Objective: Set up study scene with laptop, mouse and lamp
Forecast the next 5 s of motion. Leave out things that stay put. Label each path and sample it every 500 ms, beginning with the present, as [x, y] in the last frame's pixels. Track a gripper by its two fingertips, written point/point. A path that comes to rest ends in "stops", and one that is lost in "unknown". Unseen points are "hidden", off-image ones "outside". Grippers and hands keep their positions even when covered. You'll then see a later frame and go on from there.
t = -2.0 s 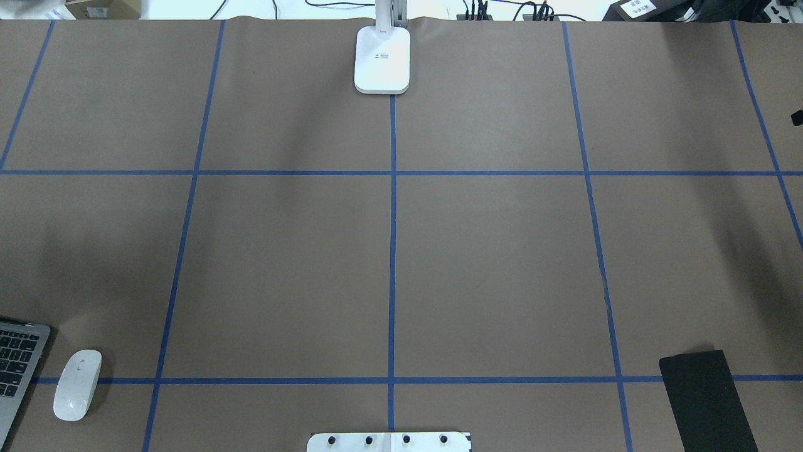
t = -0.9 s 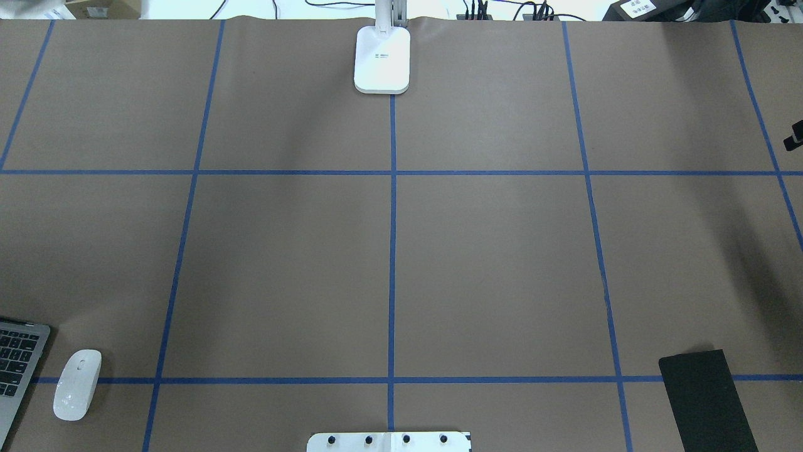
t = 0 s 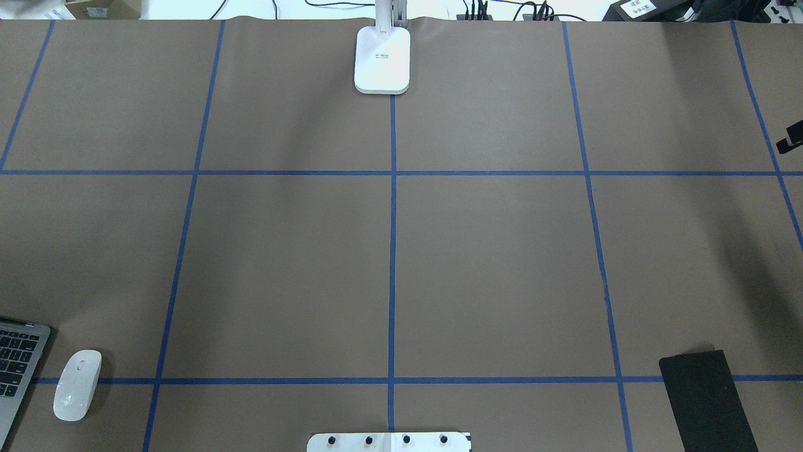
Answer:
grey laptop: [15, 368] [15, 368] [15, 368] [15, 368] [15, 368] [15, 368] [13, 361] [22, 335] [43, 271] [79, 190] [149, 158]
robot's left gripper: outside outside outside outside outside outside outside outside outside outside [87, 70]/[88, 67]
robot's right gripper: [781, 149]/outside [780, 152]/outside [780, 155]/outside [780, 155]/outside [779, 155]/outside [779, 155]/outside [779, 155]/outside [779, 156]/outside [771, 161]/outside [764, 172]/outside [766, 182]/outside

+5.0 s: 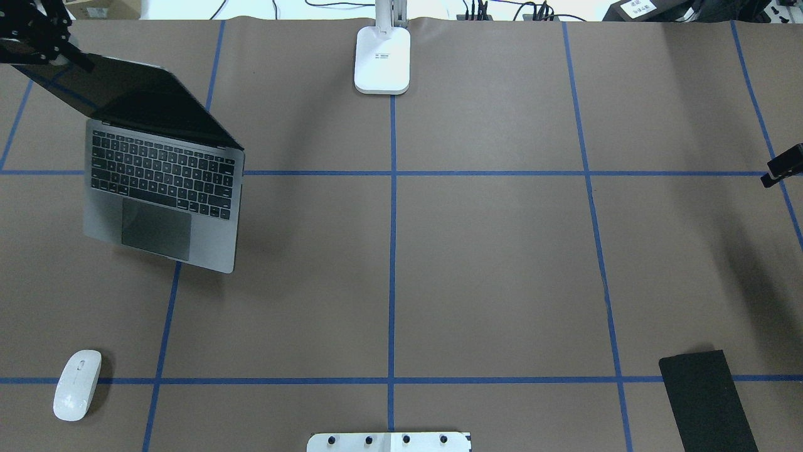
grey laptop: [149, 158] [208, 144] [262, 140] [315, 138] [351, 137] [368, 139] [372, 136] stops
robot's left gripper: [87, 70]/[88, 67] [173, 64]/[175, 61] [274, 70]/[274, 66] [316, 66]/[317, 63] [348, 70]/[348, 67] [368, 79]/[368, 76] [372, 78]/[372, 75] [372, 78]/[372, 75] [363, 92]/[365, 71] [316, 123]/[323, 72] [268, 150]/[284, 97]
robot's right gripper: [766, 182]/outside [768, 186]/outside [767, 189]/outside [766, 191]/outside [767, 193]/outside [766, 195]/outside [768, 197]/outside [768, 198]/outside [768, 198]/outside [766, 195]/outside [773, 208]/outside

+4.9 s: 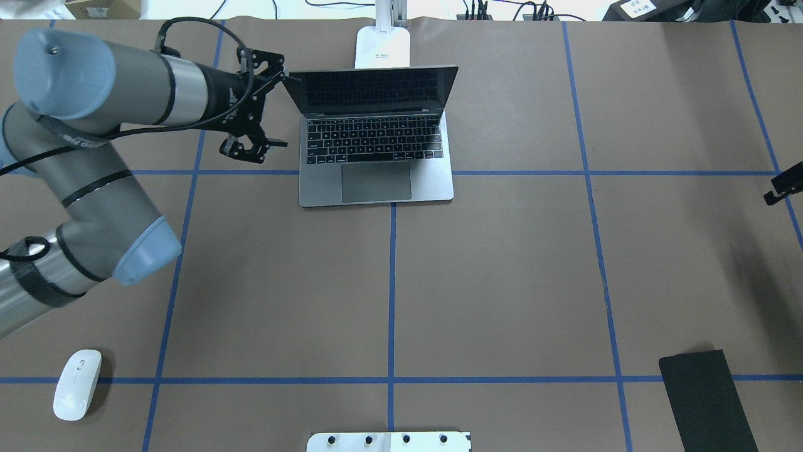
robot's left gripper: [283, 141]/[295, 85] [223, 158]/[248, 110] [176, 149]/[208, 109] [170, 145]/[203, 106] stops
robot's right gripper: [770, 201]/outside [786, 233]/outside [798, 273]/outside [773, 293]/outside [750, 313]/[778, 318] [725, 329]/[752, 331] [707, 345]/[738, 346] [709, 359]/[741, 360] [701, 372]/[733, 370] stops

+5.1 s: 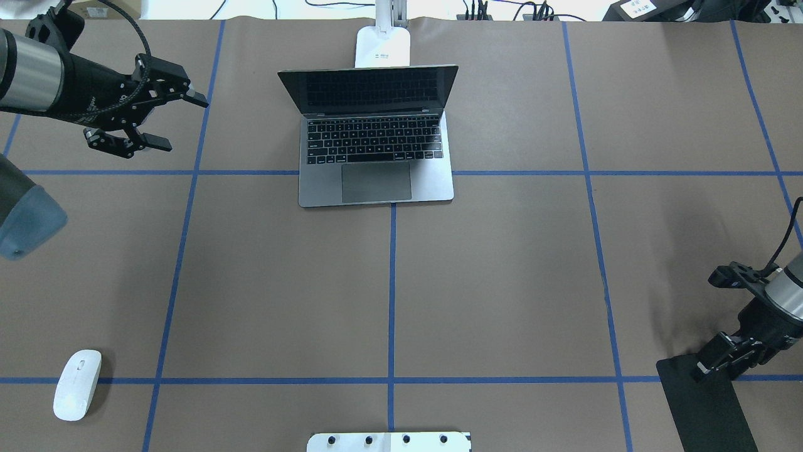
black mouse pad: [706, 406] [703, 402] [697, 396] [692, 346] [650, 285] [596, 225] [551, 185] [532, 157] [522, 119] [524, 104] [517, 143]
robot's left gripper: [171, 143]/[205, 104] [171, 144]/[205, 104] [171, 147]/[205, 107] [163, 147]/[197, 108] [144, 141]/[178, 103] [117, 155]/[154, 127] [94, 163]/[134, 141] [84, 170]/[125, 150] stops
robot's right gripper: [696, 377]/[728, 374] [702, 381]/[716, 380] [709, 372]/[710, 372] [716, 322]/[717, 322] [688, 241]/[689, 241] [626, 166]/[627, 166] [565, 153]/[566, 153] [539, 125]/[540, 125] [536, 75]/[537, 75] [542, 61]/[543, 62] [539, 65]/[569, 66]

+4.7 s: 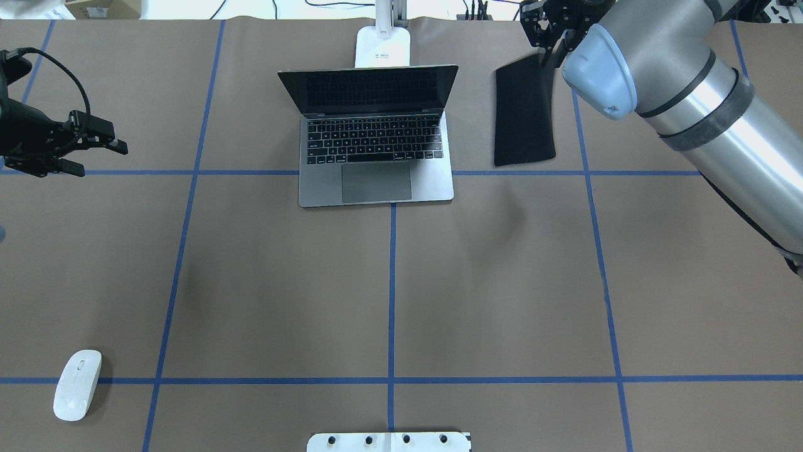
black mouse pad: [524, 109] [511, 171] stops
robot's left gripper: [84, 170]/[125, 150] [84, 171]/[125, 151] [82, 174]/[123, 155] [41, 212]/[85, 196] [41, 257]/[88, 244] [54, 300]/[103, 290] [64, 339]/[114, 335] [51, 358]/[103, 356] [58, 374]/[109, 374] [58, 383]/[109, 385] [62, 387]/[97, 388]
robot's right gripper: [545, 64]/[553, 64] [533, 64]/[580, 65] [558, 84]/[614, 82] [600, 112]/[656, 107] [622, 136]/[677, 129] [619, 147]/[673, 139] stops

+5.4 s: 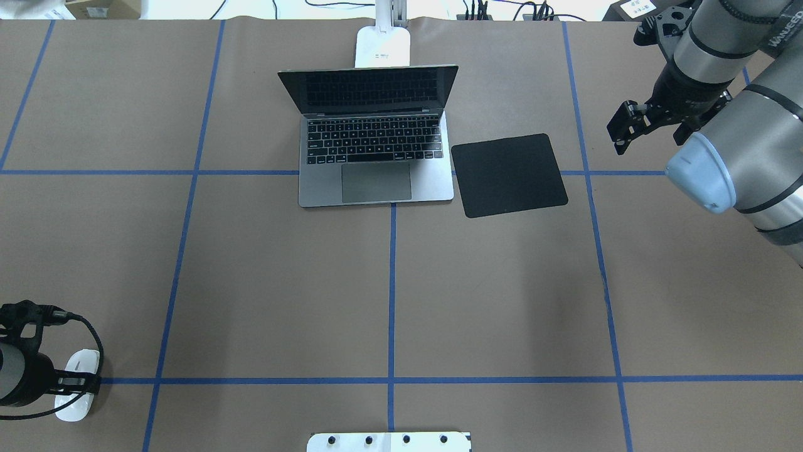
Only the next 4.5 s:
white mouse: [77, 384] [125, 354] [177, 319] [258, 262] [331, 226] [398, 199] [465, 177] [483, 183] [500, 189] [511, 190]
robot's left gripper: [63, 387]/[97, 388] [85, 380]/[117, 381] [163, 322]/[192, 321] [250, 264]/[280, 259] [317, 232]/[348, 224] [383, 200]/[413, 188] [448, 179]/[479, 166] [465, 174]/[494, 162] [466, 191]/[494, 181] [472, 192]/[504, 180]
robot's right gripper: [620, 150]/[674, 142] [620, 151]/[674, 142] [621, 152]/[675, 144] [639, 162]/[694, 152] [644, 166]/[699, 157] [648, 170]/[703, 161] [648, 172]/[704, 162] [647, 172]/[703, 163] stops

